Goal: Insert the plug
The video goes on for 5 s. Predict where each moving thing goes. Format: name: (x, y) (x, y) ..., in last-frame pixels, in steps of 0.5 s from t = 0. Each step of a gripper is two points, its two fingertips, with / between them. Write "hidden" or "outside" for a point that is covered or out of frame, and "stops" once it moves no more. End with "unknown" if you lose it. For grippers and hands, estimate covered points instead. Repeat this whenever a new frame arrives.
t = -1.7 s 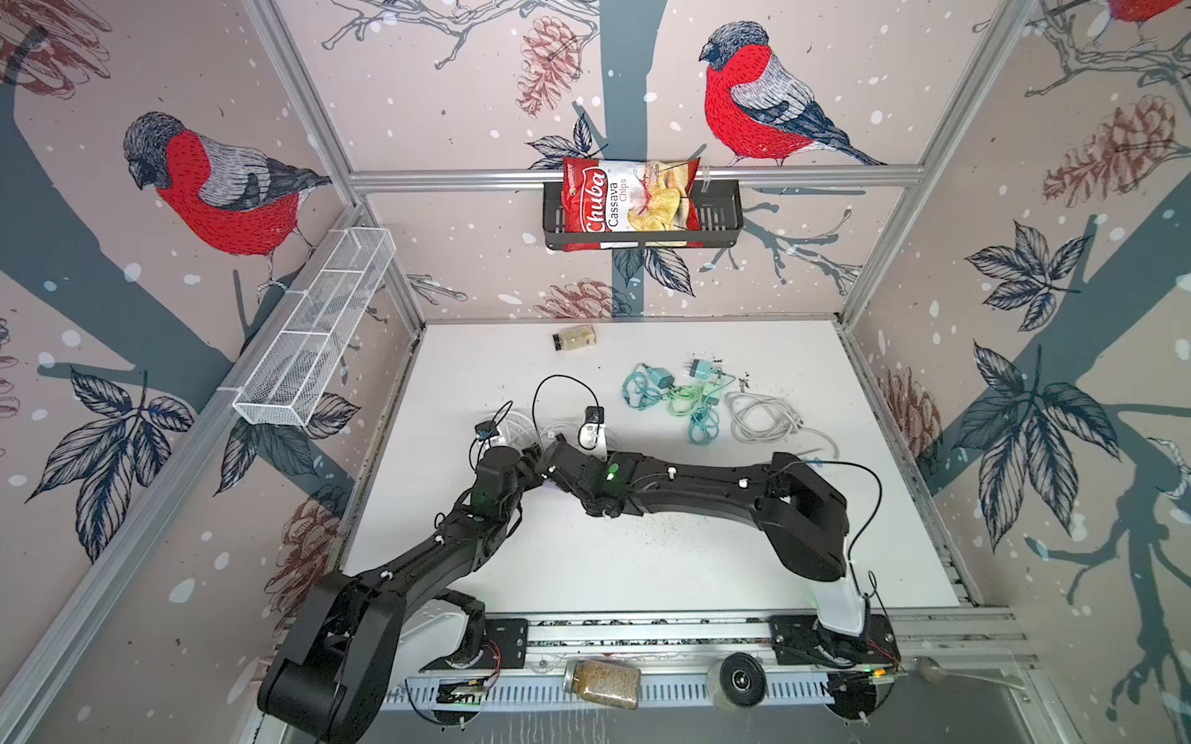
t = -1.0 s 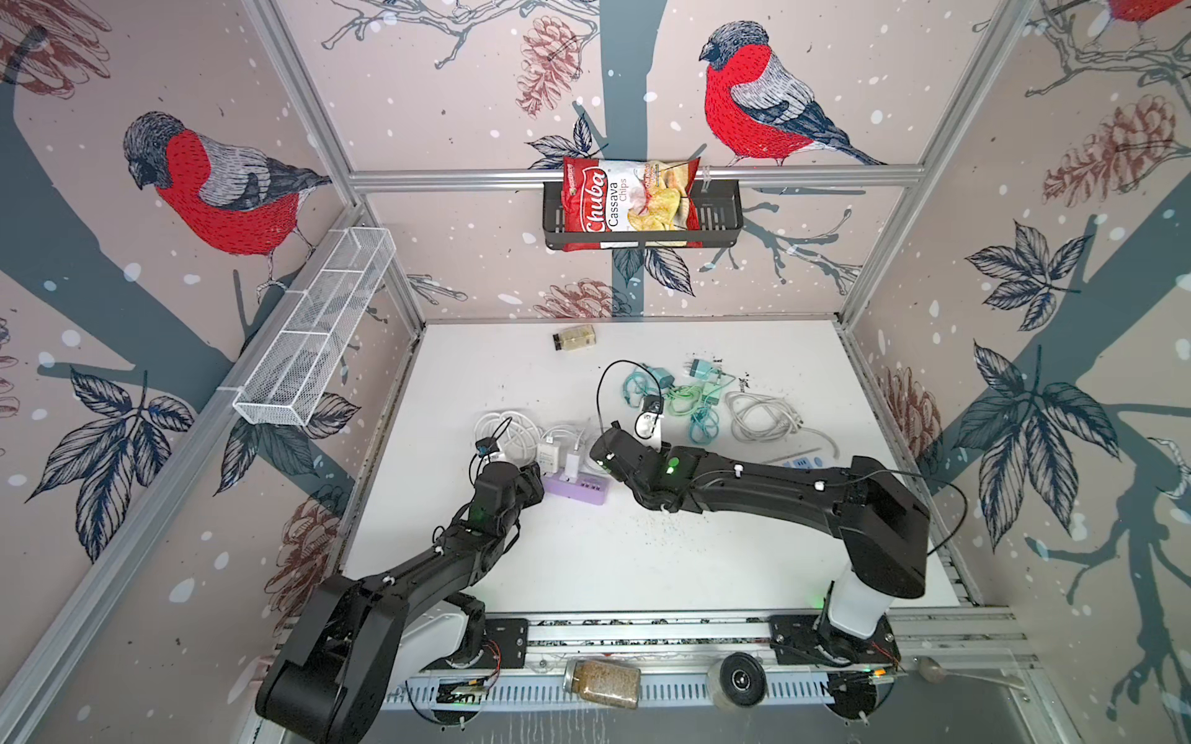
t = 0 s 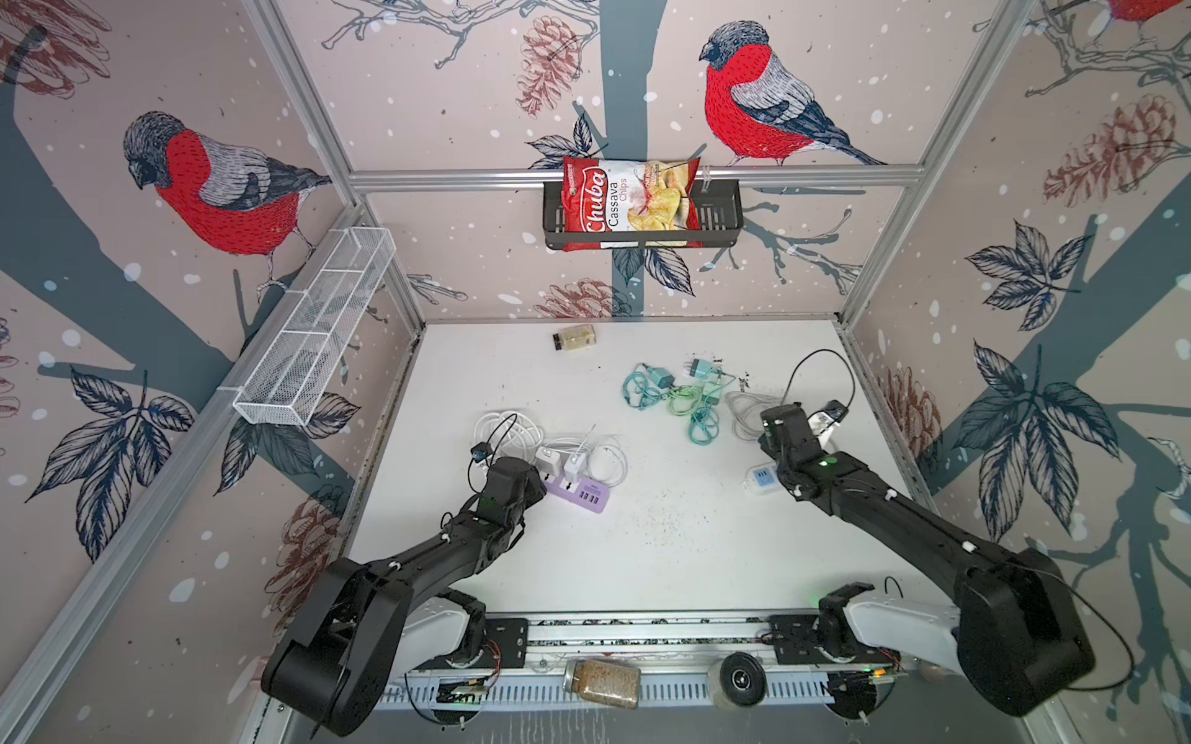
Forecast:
white and blue power strip: (789, 467) (776, 471) (763, 474) (750, 478) (714, 493) (704, 493) stops
purple power strip: (579, 491) (579, 492) (579, 492) (579, 493) (579, 493) hidden hidden (536, 472) (545, 478) stops
robot's left gripper: (512, 486)/(534, 471) (483, 475)/(512, 456) (531, 424)/(561, 414) (620, 426)/(649, 427) (631, 454)/(656, 457) (626, 487)/(650, 489) (613, 482)/(636, 482) (590, 469)/(617, 466) (639, 392)/(667, 390) (650, 371)/(674, 369) (647, 368)/(671, 366)
robot's right gripper: (779, 428)/(808, 452) (825, 443)/(853, 471) (816, 444)/(841, 469) (782, 454)/(800, 469) (729, 462)/(748, 478) (735, 456)/(757, 476) (757, 415)/(782, 433) (740, 402)/(768, 417) (766, 399)/(794, 415) (763, 409)/(790, 423) (760, 412)/(787, 426)

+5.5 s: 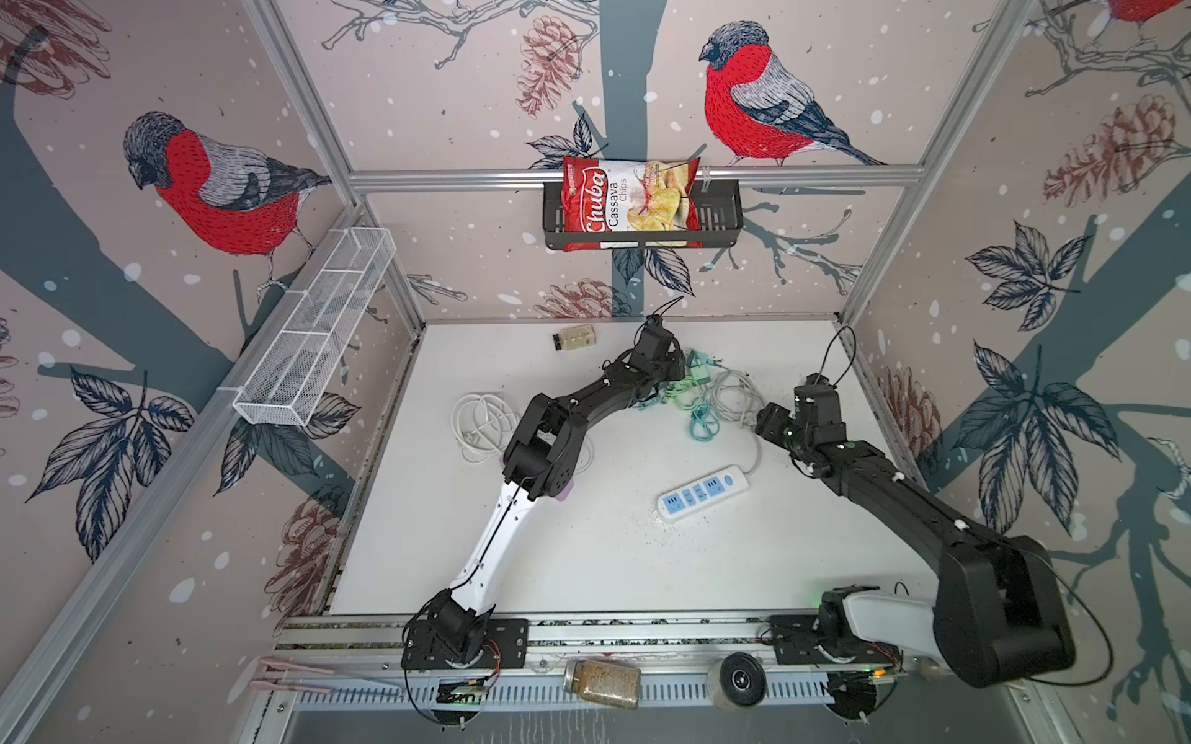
teal plug with coiled cable: (648, 385) (649, 389) (649, 391) (639, 406) (624, 428) (622, 430) hidden hidden hidden (585, 420) (583, 418)
green plug with coiled cable: (689, 389) (689, 389) (689, 391) (682, 396) (672, 405) stops
robot's left gripper: (664, 361)/(685, 359) (679, 357)/(701, 357) (670, 367)/(692, 367) (662, 383)/(683, 383) (640, 404)/(662, 406) (625, 407)/(649, 408) (619, 429)/(640, 430) (628, 447)/(643, 448) (583, 437)/(597, 437) (572, 407)/(597, 409) (584, 403)/(604, 399)

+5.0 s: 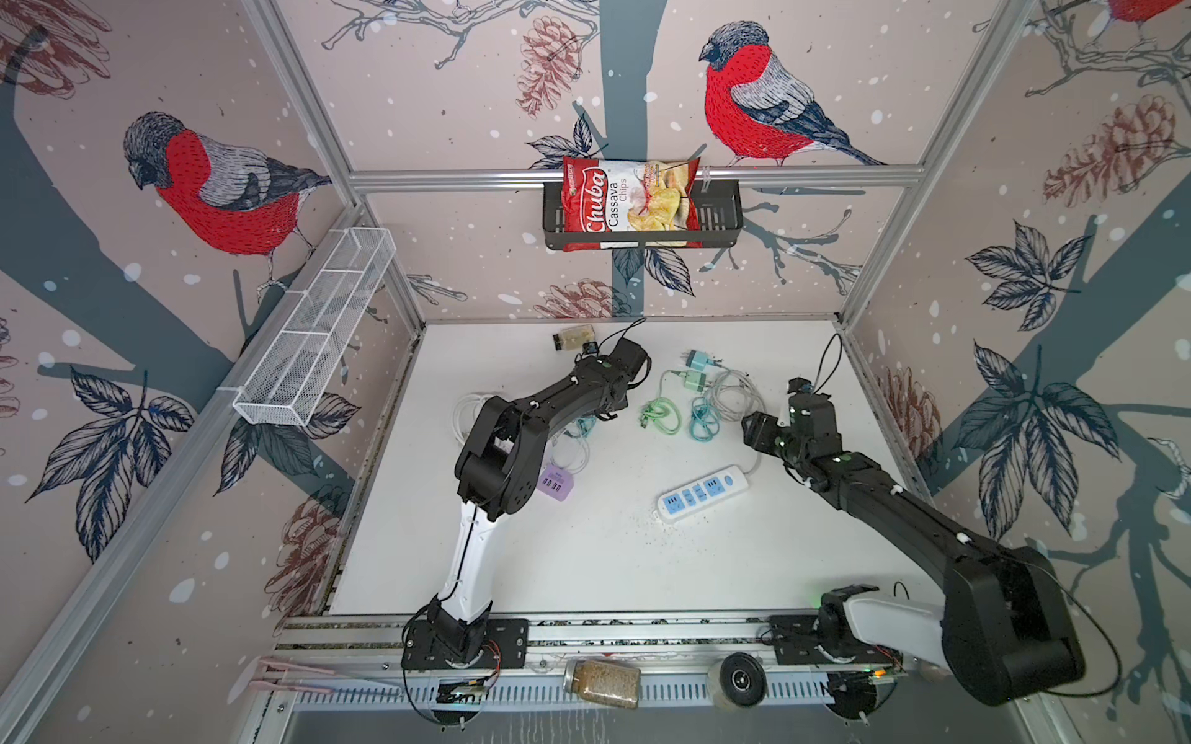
teal plug with coiled cable: (583, 418) (581, 418) (581, 418) (581, 418) (579, 413) (574, 405) (573, 396) (578, 400) (590, 405) (601, 413) (612, 423)
robot's left gripper: (584, 403)/(604, 399) (590, 401)/(608, 391) (588, 406)/(607, 393) (584, 406)/(603, 390) (581, 408)/(599, 392) (585, 400)/(595, 391) (602, 399)/(616, 393) (608, 427)/(624, 424) (619, 434)/(636, 435) (619, 447)/(635, 452) (615, 450)/(630, 458)
robot's right gripper: (744, 421)/(771, 429) (735, 420)/(761, 426) (721, 428)/(745, 433) (714, 432)/(739, 436) (711, 432)/(735, 436) (714, 429)/(739, 432) (726, 432)/(752, 436) (732, 435)/(759, 441) (721, 422)/(744, 428) (665, 420)/(683, 421) (637, 423)/(654, 423)

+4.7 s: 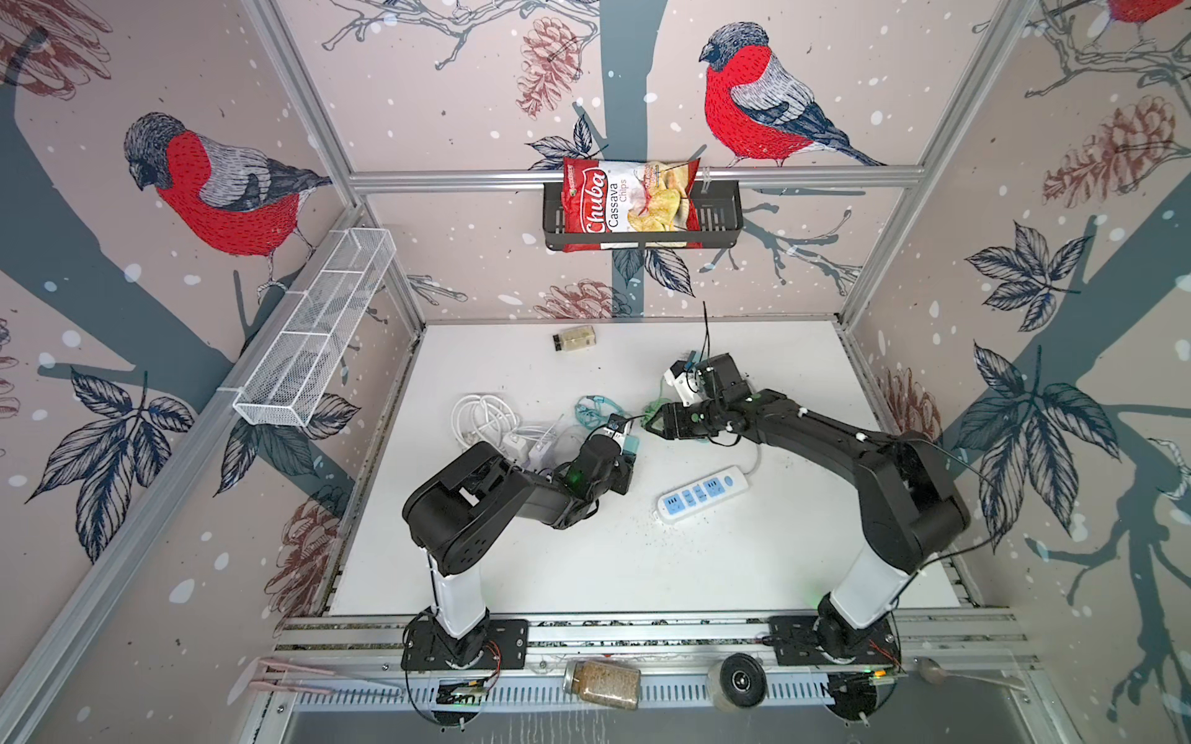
teal plug with coiled cable: (605, 417) (616, 428) (638, 430) (646, 431) (650, 434) (651, 435) (653, 435) (657, 433) (696, 427) (750, 443) (737, 461)
robot's left gripper: (617, 451)/(633, 458) (615, 455)/(630, 465) (624, 442)/(639, 453) (630, 446)/(644, 458) (633, 448)/(647, 461) (634, 449)/(648, 462) (634, 448)/(648, 461) (629, 431)/(660, 459) (611, 424)/(647, 450) (594, 414)/(637, 433) (587, 422)/(630, 440)
robot's right gripper: (647, 426)/(665, 426) (633, 423)/(649, 423) (633, 437)/(649, 436) (632, 435)/(645, 433) (636, 444)/(647, 441) (637, 446)/(646, 443) (640, 446)/(646, 443) (645, 435)/(652, 433) (681, 419)/(690, 417) (742, 437)/(753, 439) (725, 460)/(736, 461)

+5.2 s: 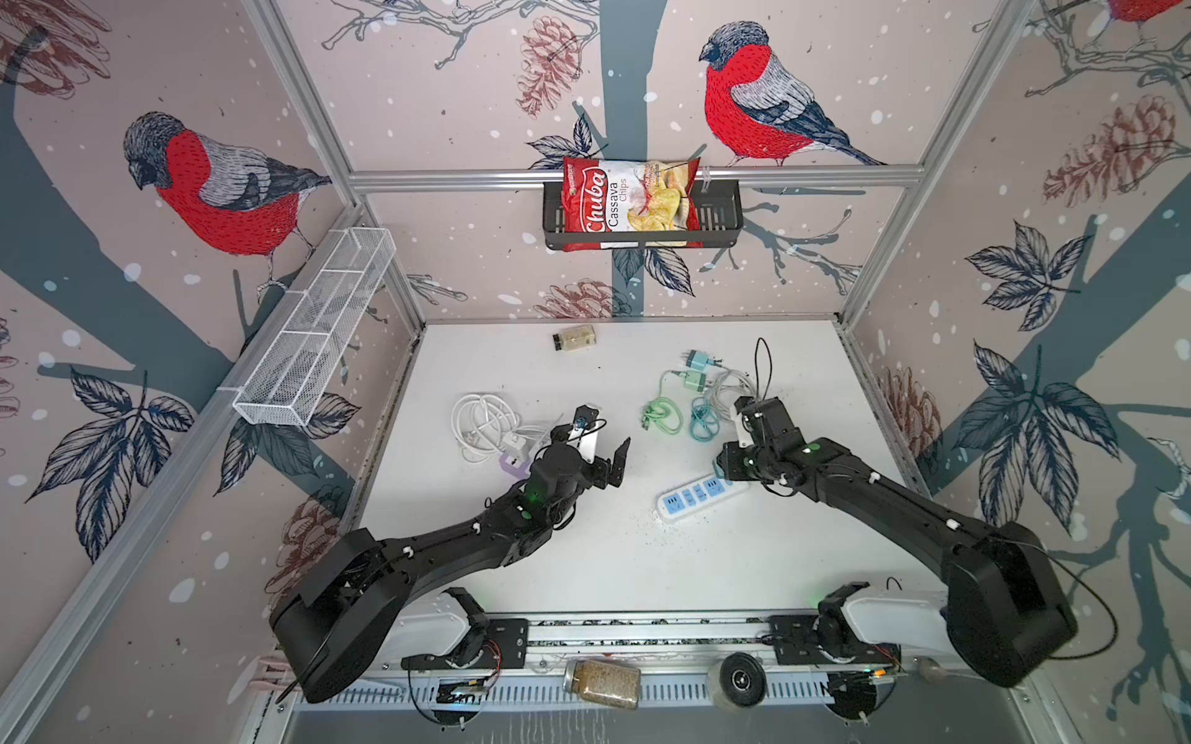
white and blue power strip: (702, 493) (702, 493) (702, 493) (702, 493) (702, 493) (702, 493) (698, 495) (693, 495) (670, 481) (648, 469) (644, 467)
teal plug with coiled cable: (728, 465) (722, 472) (709, 476) (705, 478) (706, 477) (707, 476) (705, 480) (698, 485) hidden (648, 458) (649, 455)
robot's left gripper: (584, 423)/(628, 440) (581, 433)/(624, 449) (578, 441)/(621, 457) (576, 445)/(619, 460) (577, 446)/(620, 461) (578, 447)/(620, 461) (578, 447)/(620, 461) (577, 446)/(620, 460) (564, 434)/(609, 446) (551, 421)/(598, 428) (546, 420)/(593, 426)
robot's right gripper: (718, 460)/(729, 460) (713, 468)/(724, 467) (700, 474)/(710, 472) (696, 476)/(707, 474) (700, 478)/(711, 477) (701, 480)/(712, 479) (696, 481)/(708, 479) (691, 487)/(703, 484) (666, 479)/(677, 476) (638, 461)/(649, 457) (641, 480)/(663, 472)

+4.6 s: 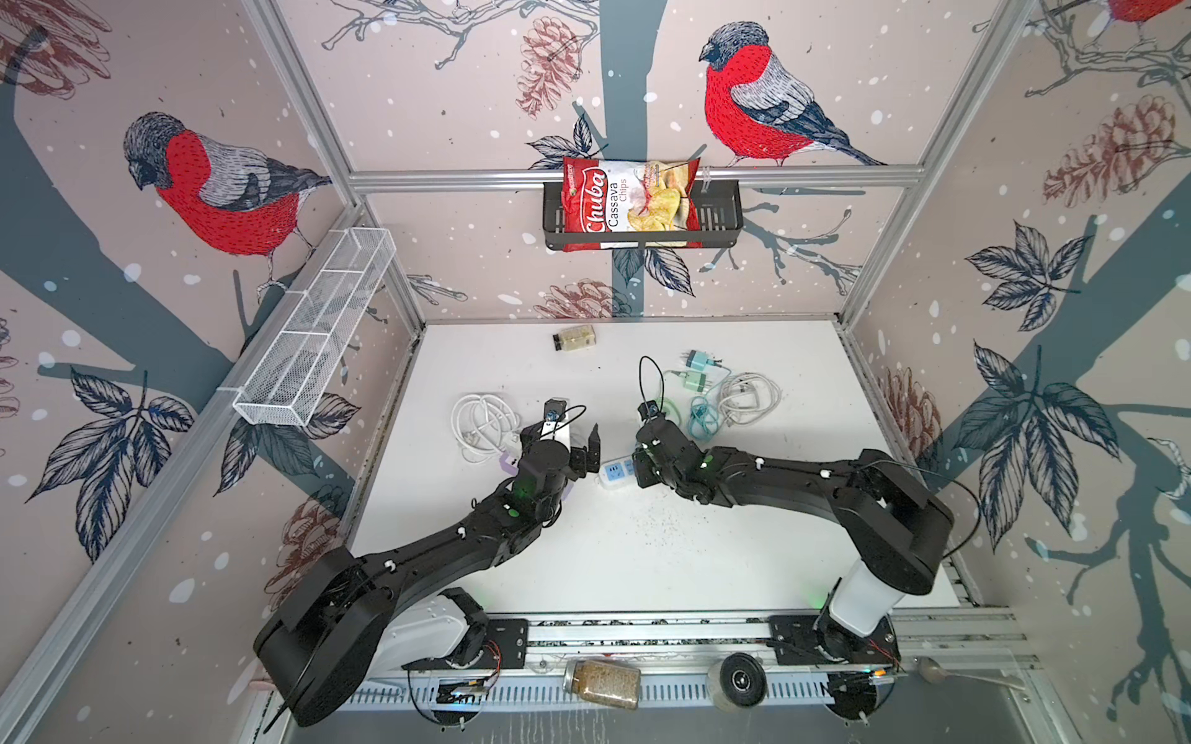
green plug with coiled cable: (670, 405) (670, 405) (670, 405) (670, 405) (670, 405) (669, 405) (668, 405) (660, 407) (651, 409) stops
robot's left gripper: (548, 421)/(594, 427) (547, 420)/(593, 426) (554, 409)/(601, 417) (584, 383)/(629, 394) (637, 349)/(675, 364) (646, 355)/(680, 367) (635, 370)/(669, 375) (619, 388)/(652, 390) (609, 389)/(639, 391) (620, 400)/(639, 400) (622, 420)/(636, 419)
robot's right gripper: (637, 459)/(648, 456) (641, 481)/(665, 473) (647, 461)/(673, 455) (693, 430)/(717, 432) (728, 379)/(748, 387) (700, 359)/(716, 365) (688, 366)/(705, 371) (676, 378)/(692, 383) (655, 386)/(669, 394) stops

